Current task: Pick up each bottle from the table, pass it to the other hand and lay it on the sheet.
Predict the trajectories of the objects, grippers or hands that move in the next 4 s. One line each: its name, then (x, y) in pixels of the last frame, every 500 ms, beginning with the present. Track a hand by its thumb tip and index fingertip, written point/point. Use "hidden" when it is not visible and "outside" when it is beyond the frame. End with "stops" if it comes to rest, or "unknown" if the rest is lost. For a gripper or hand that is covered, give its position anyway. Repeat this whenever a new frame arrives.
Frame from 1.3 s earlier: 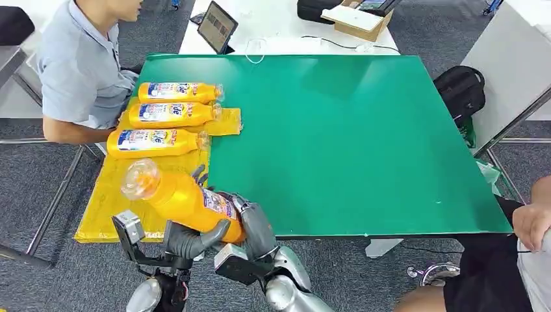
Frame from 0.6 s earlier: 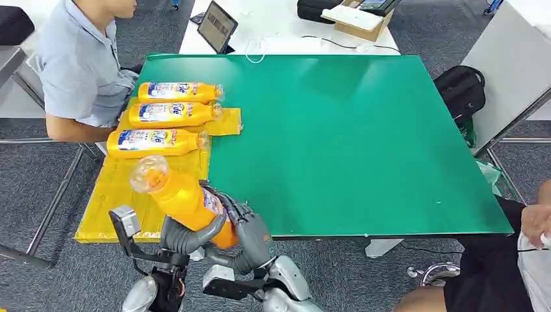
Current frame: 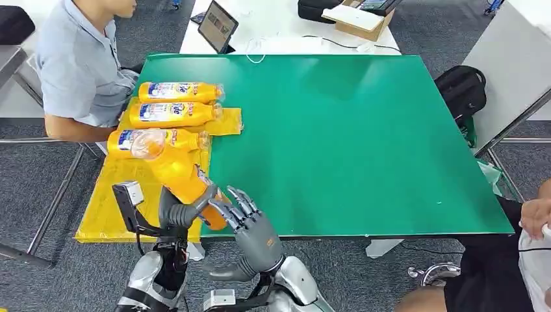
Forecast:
orange detergent bottle: (181, 179) (189, 159) (166, 161) (172, 171) (174, 177) stops
left robot hand: (214, 187)/(187, 165) (208, 176)/(175, 145) (191, 173)/(166, 142) (198, 188)/(180, 153) (204, 197)/(199, 152) (204, 177)/(182, 126) (198, 180)/(163, 132) (191, 191)/(146, 147) (185, 202)/(129, 162)
right robot hand: (209, 274)/(209, 201) (212, 261)/(220, 190) (209, 258)/(215, 188) (211, 255)/(218, 186) (212, 256)/(219, 186) (219, 243)/(251, 168) (259, 229)/(309, 168) (306, 216)/(370, 173) (354, 203)/(432, 178)
blue-shirted person's right hand: outside outside outside outside outside (130, 32)/(136, 36) (155, 33)/(162, 38) (187, 35)/(193, 40) (218, 38)/(225, 42)
white-shirted person's right hand: (547, 226)/(539, 239) (548, 219)/(540, 232) (547, 214)/(536, 228) (546, 212)/(537, 225) (547, 206)/(543, 219) (546, 178)/(542, 197) (541, 170)/(534, 191) (534, 168)/(524, 190) (527, 167)/(514, 189)
white-shirted person's left hand: outside (500, 272)/(485, 285) (480, 272)/(463, 283) (498, 258)/(472, 268) (537, 256)/(522, 276) outside outside outside (536, 172)/(528, 184)

